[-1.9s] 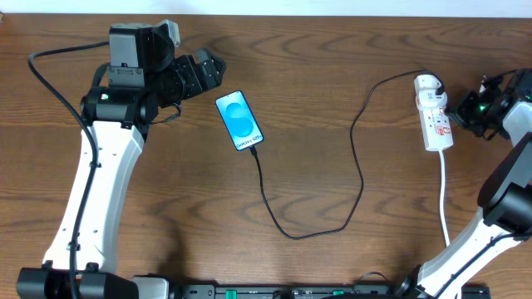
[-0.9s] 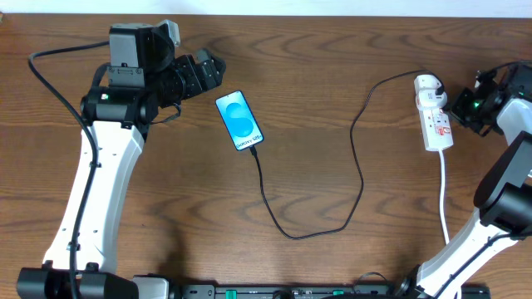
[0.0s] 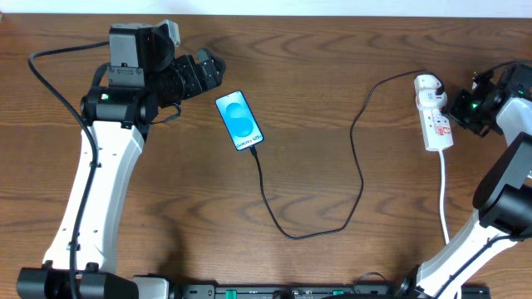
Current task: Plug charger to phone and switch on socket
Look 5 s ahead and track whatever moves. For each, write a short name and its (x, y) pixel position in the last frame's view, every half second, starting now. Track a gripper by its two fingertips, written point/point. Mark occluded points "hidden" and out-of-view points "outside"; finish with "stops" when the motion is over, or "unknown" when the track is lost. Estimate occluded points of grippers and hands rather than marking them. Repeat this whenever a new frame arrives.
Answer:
robot's right gripper: (445, 111)/(445, 111) (461, 112)/(461, 112) (454, 107)/(454, 107) (453, 103)/(453, 103) (449, 107)/(449, 107) (447, 107)/(447, 107) (446, 107)/(446, 107) stops

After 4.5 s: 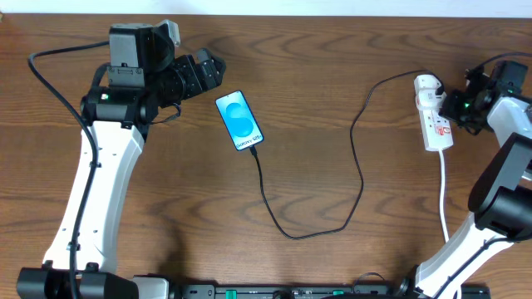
robot's right gripper: (444, 110)/(444, 110) (443, 110)/(443, 110) (448, 109)/(448, 109) (460, 101)/(460, 101) (471, 90)/(475, 92) (441, 74)/(450, 76) (391, 92)/(401, 92) (376, 106)/(417, 104) (383, 114)/(428, 112) (384, 105)/(430, 99) (385, 122)/(435, 108)

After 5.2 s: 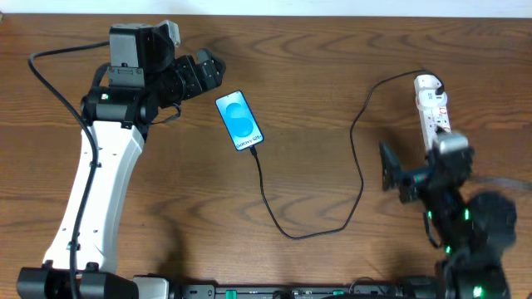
robot's left gripper: (189, 77)/(224, 63) (189, 77)/(224, 63) (189, 77)/(224, 63) (189, 77)/(224, 63) (189, 77)/(224, 63) (184, 76)/(219, 62) (157, 91)/(204, 97) (140, 140)/(187, 143) (138, 165)/(183, 166) (140, 170)/(184, 170) (139, 170)/(183, 170)
robot's right gripper: (396, 141)/(449, 128) (392, 166)/(443, 156) (383, 175)/(430, 166) stops

